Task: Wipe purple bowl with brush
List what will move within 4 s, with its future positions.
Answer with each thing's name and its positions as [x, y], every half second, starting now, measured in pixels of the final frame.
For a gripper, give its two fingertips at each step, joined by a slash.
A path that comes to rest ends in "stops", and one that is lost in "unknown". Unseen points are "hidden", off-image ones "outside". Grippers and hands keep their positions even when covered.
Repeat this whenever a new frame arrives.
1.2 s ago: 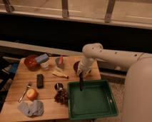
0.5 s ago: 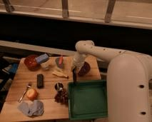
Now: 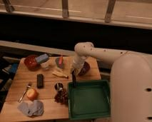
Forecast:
black-handled brush: [74, 75] [78, 75] [74, 73] [69, 74] [71, 74] [71, 73] [67, 74] [68, 73] [70, 71]
purple bowl: [82, 68] [82, 68] [81, 67] [81, 67] [81, 67] [80, 66] [80, 66] [80, 67] [81, 67]
robot's right gripper: [73, 73]/[74, 73] [80, 73]/[80, 73] [73, 70]/[74, 70] [68, 71]/[69, 72] [75, 71]/[76, 72] [68, 70]/[69, 70] [67, 70]/[68, 70] [67, 70]/[68, 70] [70, 69]/[71, 69]

